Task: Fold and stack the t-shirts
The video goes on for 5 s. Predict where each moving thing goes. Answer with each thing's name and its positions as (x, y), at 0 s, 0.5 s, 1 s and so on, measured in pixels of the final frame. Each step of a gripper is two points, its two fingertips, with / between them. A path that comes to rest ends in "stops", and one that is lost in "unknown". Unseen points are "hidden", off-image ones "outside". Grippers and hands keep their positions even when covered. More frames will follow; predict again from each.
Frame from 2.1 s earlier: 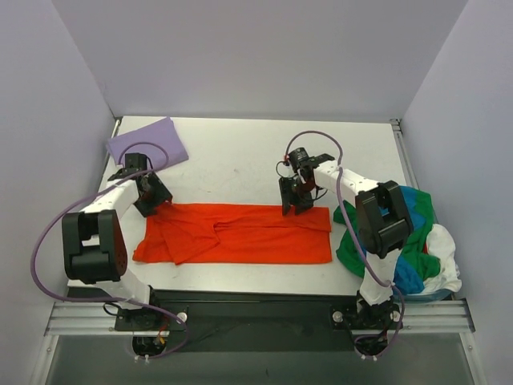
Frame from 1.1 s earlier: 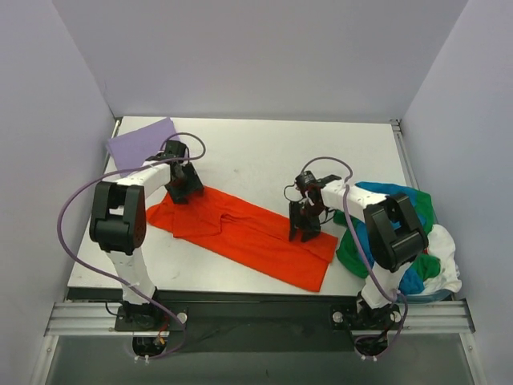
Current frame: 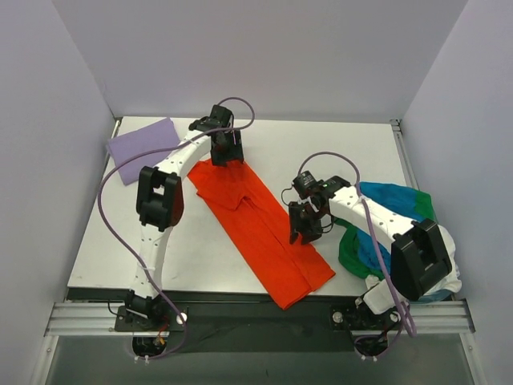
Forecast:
orange t-shirt: (258, 230) (260, 229) (262, 219) (259, 206) (256, 198) stops
robot's left gripper: (227, 166)/(243, 163) (216, 198)/(232, 194) (223, 186)/(239, 181) (229, 167)/(243, 162) (230, 161)/(244, 157) (213, 153)/(231, 149) (209, 247)/(228, 245) (213, 257)/(232, 253) (222, 261)/(238, 257) (230, 269)/(239, 267) (233, 271)/(238, 270)
robot's right gripper: (291, 242)/(302, 243) (301, 265)/(310, 264) (293, 270)/(301, 270) (275, 257)/(284, 258) (267, 247)/(279, 247) (281, 250)/(295, 249) (292, 265)/(304, 264) (292, 264)/(301, 263) stops

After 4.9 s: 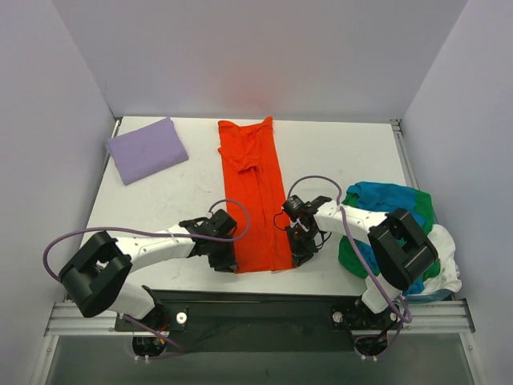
orange t-shirt: (256, 197) (256, 197) (256, 200) (254, 213) (254, 219) (253, 209) (254, 206) (254, 204) (253, 201) (253, 195) (252, 194)
robot's left gripper: (233, 271)/(238, 269) (237, 271)/(237, 271) (231, 271)/(231, 271) (223, 282)/(223, 282) (219, 283)/(219, 283) (219, 259)/(219, 259) (223, 232)/(223, 232) (222, 216)/(222, 216) (225, 206)/(225, 206) (215, 203)/(228, 199) (209, 214)/(226, 209)
robot's right gripper: (293, 265)/(297, 265) (294, 265)/(297, 265) (293, 266)/(296, 266) (291, 282)/(295, 282) (294, 284)/(298, 284) (288, 256)/(292, 256) (286, 231)/(289, 231) (283, 213)/(286, 213) (279, 203)/(282, 202) (277, 197)/(290, 196) (283, 213)/(296, 213)

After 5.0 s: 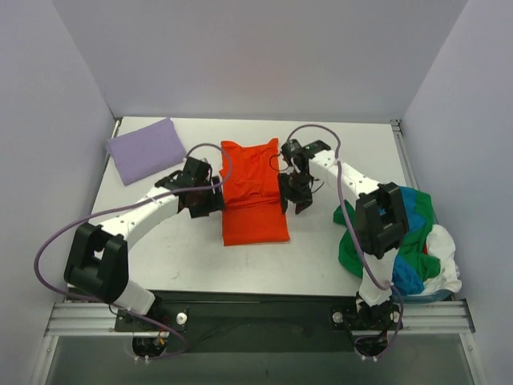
orange t-shirt: (252, 194) (252, 194) (252, 194) (253, 211) (253, 229) (253, 237) (253, 237) (252, 236) (247, 234) (243, 233) (241, 233)
robot's left gripper: (209, 214)/(226, 209) (214, 236)/(231, 231) (224, 238)/(232, 236) (224, 252)/(224, 252) (220, 279)/(223, 278) (203, 276)/(219, 275) (228, 266)/(242, 267) (231, 274)/(244, 276) (232, 274)/(245, 274) (225, 274)/(240, 274) (209, 264)/(227, 262)
robot's right gripper: (283, 213)/(296, 213) (282, 233)/(293, 234) (284, 241)/(288, 241) (285, 257)/(288, 258) (287, 285)/(291, 284) (273, 268)/(288, 267) (255, 261)/(270, 260) (255, 254)/(269, 254) (253, 229)/(265, 231) (256, 197)/(267, 201) (281, 230)/(294, 233)

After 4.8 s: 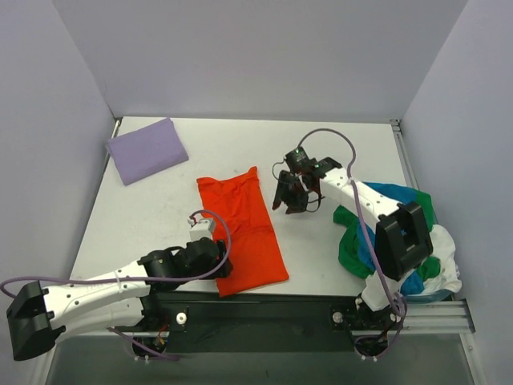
robot's left gripper: (214, 267)/(232, 266) (198, 268)/(216, 264) (191, 275)/(210, 270) (192, 283)/(211, 277) (209, 291)/(225, 287) (214, 295)/(223, 292) (217, 295)/(223, 293) (220, 294)/(220, 294) (218, 289)/(218, 289) (220, 287)/(220, 287) (222, 280)/(222, 280)
robot's right gripper: (274, 208)/(287, 212) (284, 261)/(297, 263) (279, 267)/(290, 268) (282, 275)/(290, 276) (282, 279)/(287, 279) (281, 279)/(285, 280) (280, 280)/(284, 280) (281, 280)/(284, 280) (285, 277)/(288, 277) (295, 277)/(299, 277) (298, 259)/(302, 259)

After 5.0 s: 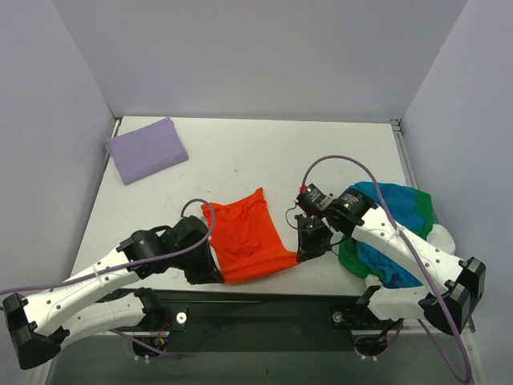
orange t-shirt: (246, 238) (248, 231) (248, 225) (245, 222) (242, 220) (239, 217) (239, 217) (239, 217) (239, 217) (241, 215) (236, 212)
robot's left gripper: (222, 280)/(222, 280) (223, 259)/(223, 259) (219, 240)/(219, 240) (214, 227)/(214, 227) (210, 221)/(210, 221) (190, 215)/(204, 202) (195, 223)/(210, 211) (208, 239)/(222, 227) (212, 235)/(226, 224) (220, 229)/(221, 228) (208, 216)/(209, 216)
robot's right gripper: (298, 258)/(302, 259) (296, 229)/(299, 229) (284, 203)/(287, 203) (276, 194)/(279, 193) (268, 186)/(271, 186) (252, 178)/(271, 179) (255, 184)/(271, 185) (250, 208)/(264, 207) (252, 216)/(266, 216) (253, 221)/(267, 221) (258, 224)/(273, 224)

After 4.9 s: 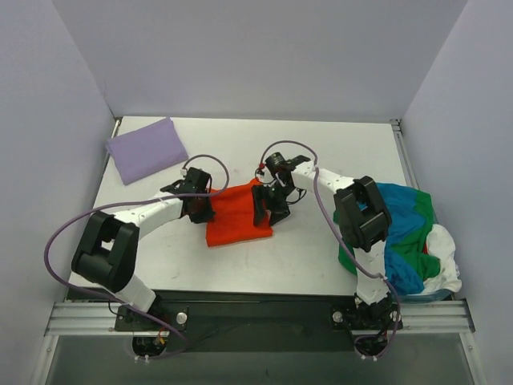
orange t-shirt: (237, 213) (225, 204) (219, 184) (202, 156) (191, 140) (170, 127) (164, 125) (153, 123) (150, 130) (148, 138) (147, 144)
robot's left gripper: (211, 220)/(212, 219) (200, 198)/(201, 198) (198, 168)/(199, 168) (182, 143)/(183, 143) (175, 128)/(175, 128) (155, 117)/(156, 117) (149, 111)/(150, 111) (134, 112)/(135, 112) (132, 129)/(133, 129) (123, 147)/(124, 146) (104, 165)/(124, 154)
robot's right gripper: (255, 224)/(270, 224) (270, 223)/(285, 224) (278, 209)/(294, 211) (283, 199)/(299, 201) (287, 201)/(303, 203) stops

